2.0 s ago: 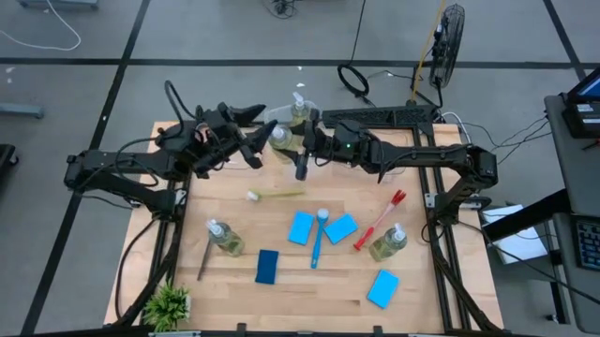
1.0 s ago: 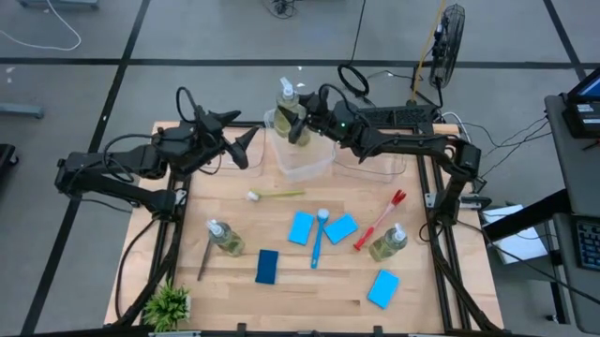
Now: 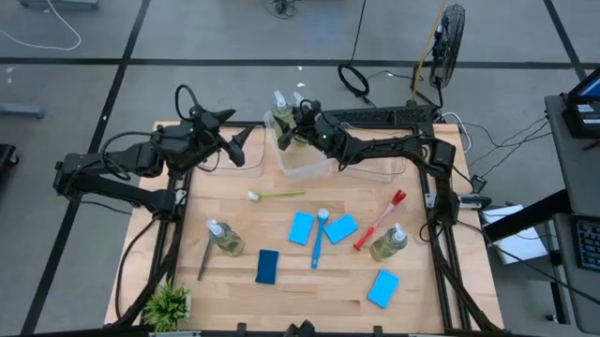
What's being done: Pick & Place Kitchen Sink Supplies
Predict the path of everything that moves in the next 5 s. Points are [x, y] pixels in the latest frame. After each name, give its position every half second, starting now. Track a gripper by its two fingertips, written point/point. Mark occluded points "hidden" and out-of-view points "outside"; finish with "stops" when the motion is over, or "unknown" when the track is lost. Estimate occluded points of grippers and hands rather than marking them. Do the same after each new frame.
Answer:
robot's right gripper: [274, 114]/[283, 106] [276, 116]/[285, 108] [276, 120]/[285, 112] [274, 120]/[287, 110] [274, 120]/[287, 108] [273, 120]/[285, 107] [271, 122]/[283, 109] [271, 127]/[282, 112] [271, 128]/[282, 112] [270, 127]/[283, 108] [271, 122]/[285, 102]

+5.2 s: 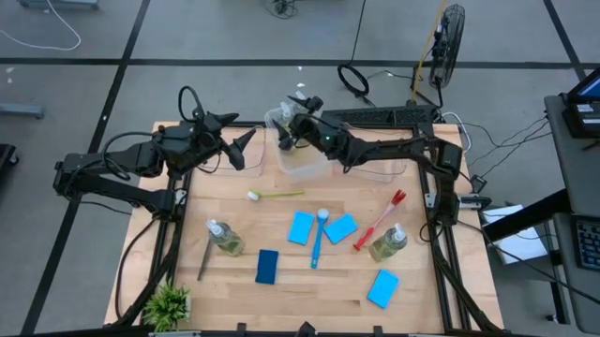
robot's left gripper: [240, 113]/[255, 129] [240, 113]/[256, 130] [249, 121]/[261, 139] [248, 125]/[260, 143] [248, 125]/[260, 143] [249, 127]/[260, 145] stops
robot's right gripper: [272, 119]/[288, 98] [290, 125]/[302, 100] [334, 137]/[346, 112] [381, 165]/[387, 140] [422, 195]/[415, 173] [423, 203]/[416, 185] [394, 204]/[389, 193] [402, 209]/[390, 188] [412, 226]/[395, 205] [417, 232]/[402, 209] [421, 238]/[404, 215]

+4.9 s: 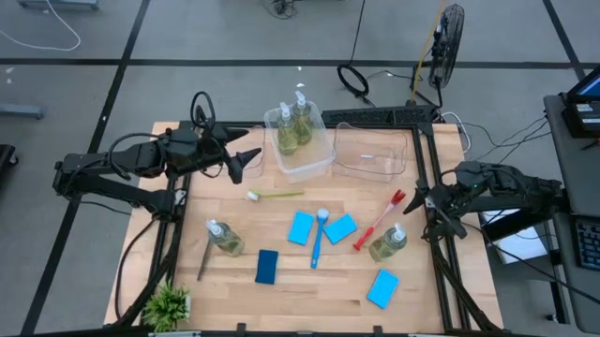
robot's right gripper: [421, 238]/[404, 215] [414, 236]/[399, 213] [406, 238]/[390, 216] [406, 245]/[388, 223] [398, 249]/[380, 227] stops

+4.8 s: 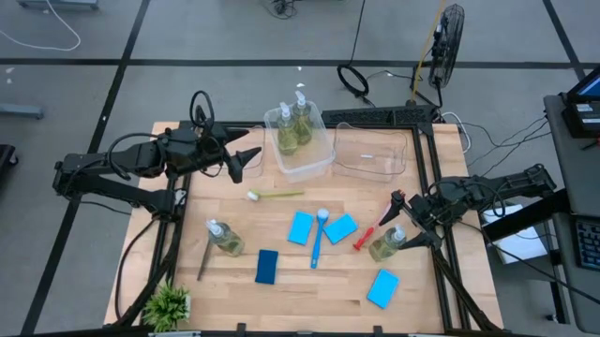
clear soap pump bottle: [387, 243] [387, 243] [387, 243] [387, 243] [387, 243] [388, 246] [389, 246] [380, 239] [381, 233] [365, 204] [350, 184]
robot's left gripper: [251, 130]/[262, 147] [251, 131]/[262, 147] [251, 130]/[262, 147] [251, 131]/[262, 147] [251, 130]/[262, 147] [251, 131]/[261, 147] [251, 130]/[262, 147] [251, 131]/[261, 147] [250, 131]/[262, 147] [256, 134]/[267, 145] [284, 144]/[293, 158]
robot's right gripper: [398, 249]/[380, 227] [398, 249]/[380, 227] [398, 249]/[380, 227] [395, 249]/[379, 228] [392, 246]/[381, 232] [391, 244]/[382, 233] [388, 241]/[384, 235] [384, 234]/[380, 227] [392, 223]/[387, 216] [376, 201]/[373, 193] [350, 175]/[349, 167]

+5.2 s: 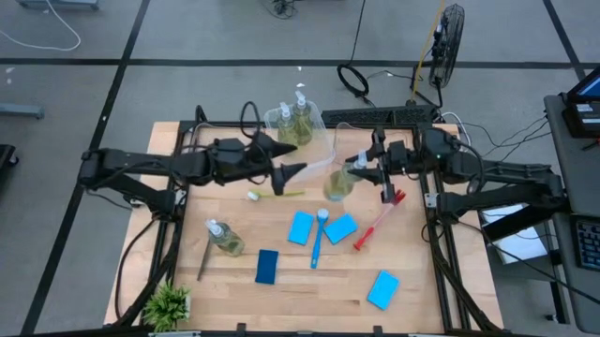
clear soap pump bottle: [344, 179] [333, 176] [319, 177] [307, 176] [304, 178] [304, 177] [305, 174] [302, 150] [299, 121] [309, 127] [310, 128]
robot's left gripper: [299, 147]/[307, 164] [310, 152]/[319, 174] [312, 158]/[318, 182] [311, 157]/[317, 180] [313, 162]/[316, 174] [313, 161]/[316, 173] [312, 157]/[315, 169] [309, 140]/[314, 151] [299, 105]/[307, 115] [312, 110]/[319, 120] [314, 112]/[322, 121]
robot's right gripper: [348, 168]/[347, 161] [335, 161]/[334, 154] [318, 158]/[318, 151] [303, 158]/[302, 151] [301, 158]/[300, 152] [301, 159]/[300, 152] [306, 159]/[305, 149] [329, 161]/[330, 147] [342, 161]/[345, 147] [341, 162]/[344, 148] [337, 165]/[340, 152]

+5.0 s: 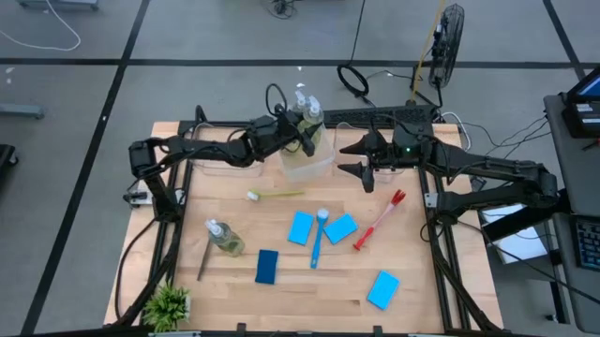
robot's left gripper: [314, 112]/[322, 121] [313, 113]/[321, 122] [313, 112]/[321, 122] [312, 113]/[321, 124] [312, 114]/[320, 125] [311, 113]/[321, 126] [311, 113]/[322, 128] [311, 114]/[324, 130] [313, 111]/[326, 127] [309, 99]/[323, 117] [309, 90]/[324, 112]

